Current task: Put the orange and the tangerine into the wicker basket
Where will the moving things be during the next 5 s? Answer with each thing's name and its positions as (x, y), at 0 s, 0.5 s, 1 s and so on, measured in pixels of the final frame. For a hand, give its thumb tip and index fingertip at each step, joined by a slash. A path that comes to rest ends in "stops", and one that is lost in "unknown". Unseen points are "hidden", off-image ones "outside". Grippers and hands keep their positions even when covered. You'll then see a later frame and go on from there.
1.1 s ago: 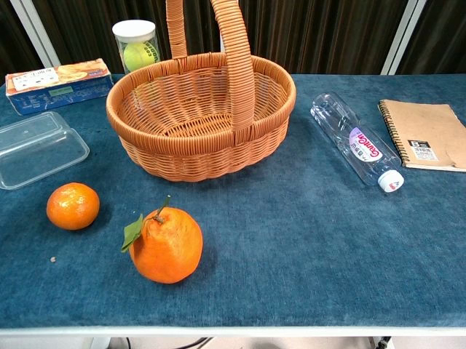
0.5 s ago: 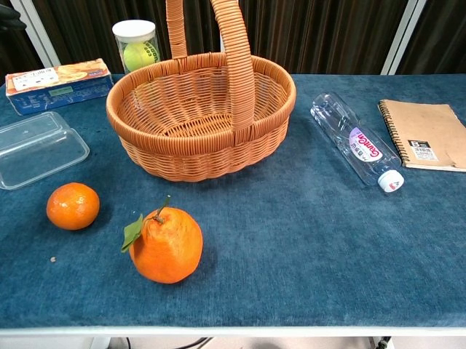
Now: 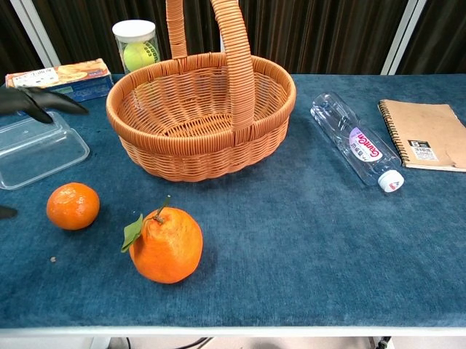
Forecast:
large orange with leaf: (166, 245) (166, 245) (165, 246) (163, 248) (157, 243) (95, 137) (135, 70) (198, 68) (230, 86) (232, 103) (234, 113)
left robot hand: (17, 212)/(88, 112) (86, 266)/(166, 178) (116, 279)/(192, 207) (134, 277)/(199, 221) (133, 271)/(192, 222) (76, 170)/(129, 115) (124, 99)/(164, 51) (191, 89)/(220, 49) (228, 103)/(246, 71) (229, 123)/(245, 90) (226, 123)/(244, 82)

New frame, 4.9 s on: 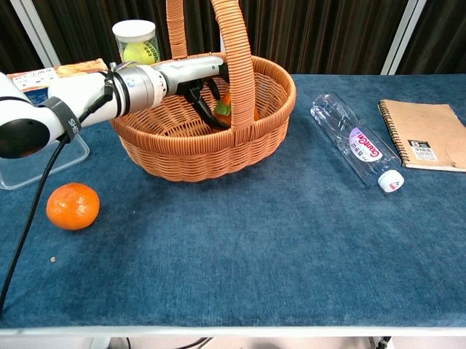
small glossy tangerine: (73, 207) (73, 207) (73, 207) (73, 207) (73, 207) (74, 206) (71, 207) (66, 115) (110, 39) (194, 77) (194, 108)
left robot hand: (229, 127)/(246, 89) (212, 108)/(237, 57) (79, 65)/(109, 0) (26, 165)/(76, 110) (27, 236)/(86, 185) (62, 231)/(111, 188) (71, 226)/(98, 201) (66, 132)/(93, 103) (114, 50)/(136, 24) (201, 88)/(216, 66) (199, 119)/(218, 97)

